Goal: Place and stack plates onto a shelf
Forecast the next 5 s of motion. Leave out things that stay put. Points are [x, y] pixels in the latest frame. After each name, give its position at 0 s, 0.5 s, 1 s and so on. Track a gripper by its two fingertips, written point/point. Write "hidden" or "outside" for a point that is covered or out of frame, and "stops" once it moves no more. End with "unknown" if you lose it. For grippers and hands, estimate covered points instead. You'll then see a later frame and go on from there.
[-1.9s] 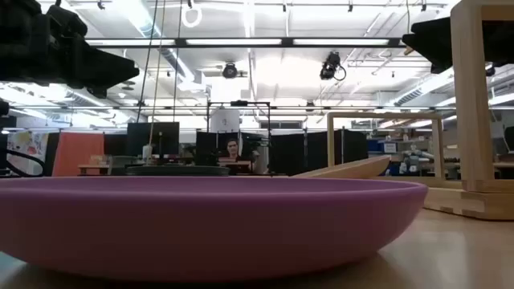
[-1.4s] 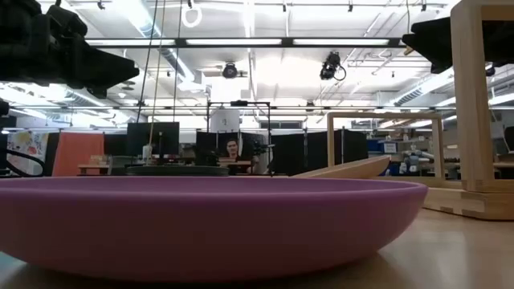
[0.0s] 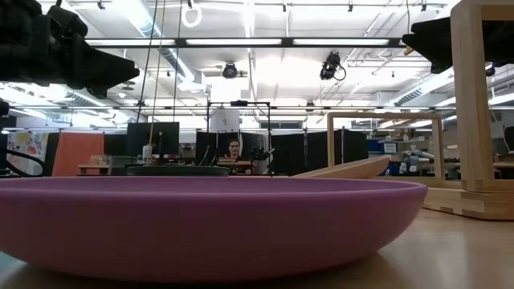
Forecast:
robot's right gripper: [411, 30]/[403, 40] [411, 30]/[403, 40] [413, 19]/[404, 33] outside/[405, 23] [379, 10]/[379, 30] [346, 35]/[356, 49] [332, 77]/[346, 86] [332, 113]/[347, 119] [338, 143]/[353, 145] [345, 156]/[360, 156] [351, 161]/[365, 161]

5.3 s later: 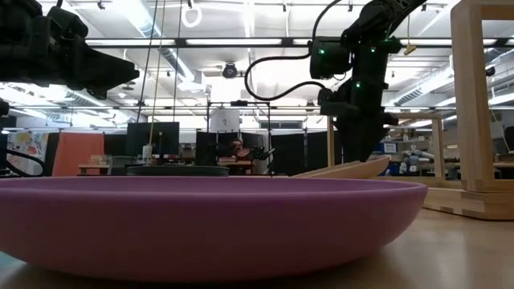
translucent green plate: hidden hidden hidden hidden hidden [325, 169] [328, 170] [336, 150] [365, 105] [401, 78] [464, 121]
beige plate: [339, 173] [339, 173] [338, 173] [332, 173] [332, 173] [332, 173] [330, 174] [324, 174] stops
robot's right gripper: [347, 161]/[361, 161] [345, 160]/[359, 160] [346, 175]/[359, 174] [345, 177]/[357, 176] [348, 177]/[354, 177] [351, 177]/[352, 177] [345, 165]/[345, 165] [346, 130]/[346, 130] [369, 84]/[369, 84] [398, 48]/[398, 48] [482, 81]/[482, 81]

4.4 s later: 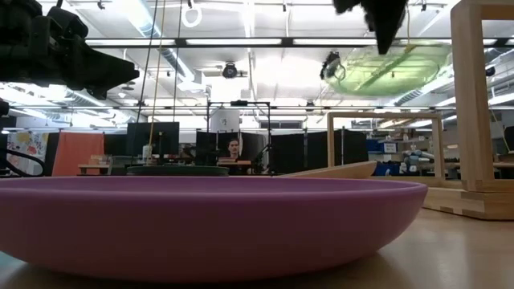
translucent green plate: [388, 70] [451, 112] [500, 148] [493, 158] [485, 168] [476, 178] [470, 189] stops
robot's right gripper: [386, 53]/[386, 53] [475, 71]/[475, 71] [506, 122]/[506, 123] [510, 142]/[509, 142] [512, 143]/[512, 144] [512, 142]/[511, 146] [512, 141]/[508, 148] [503, 139]/[500, 147] [392, 124]/[406, 133] [356, 128]/[370, 137] [351, 162]/[367, 168]

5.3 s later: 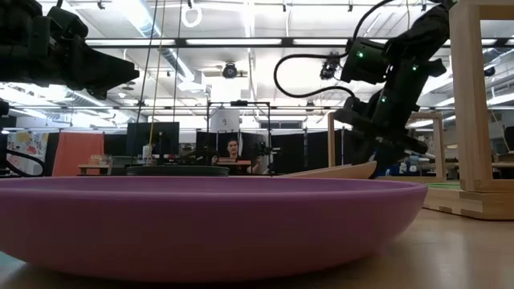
beige plate: [324, 174] [323, 174] [330, 167] [364, 145] [397, 140] [416, 152] [417, 158] [415, 158] [414, 173] [414, 181] [414, 181]
robot's right gripper: [353, 174]/[367, 178] [356, 173]/[359, 174] [355, 166]/[356, 166] [382, 132]/[383, 132] [430, 129]/[431, 130] [440, 132]/[441, 132] [444, 143]/[446, 144] [439, 143]/[442, 143] [437, 143]/[447, 143] [434, 143]/[452, 143] [433, 144]/[452, 143]

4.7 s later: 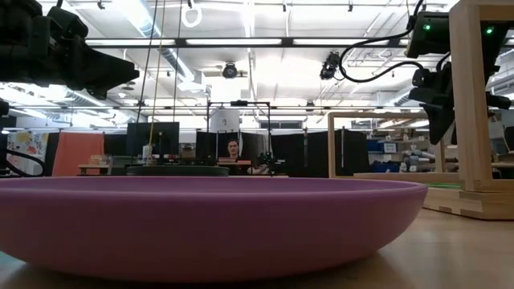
robot's right gripper: [433, 143]/[453, 143] [433, 144]/[452, 144] [414, 118]/[429, 123] [378, 18]/[384, 44] outside outside outside outside outside outside outside

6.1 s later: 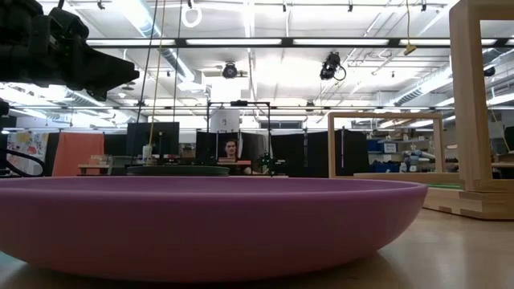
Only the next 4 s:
translucent red plate: hidden hidden hidden hidden hidden [500, 147] [461, 16] hidden hidden
wooden shelf: [449, 144] [449, 144] [449, 144] [449, 144] [449, 144] [449, 144] [449, 144] [432, 144] [432, 144]

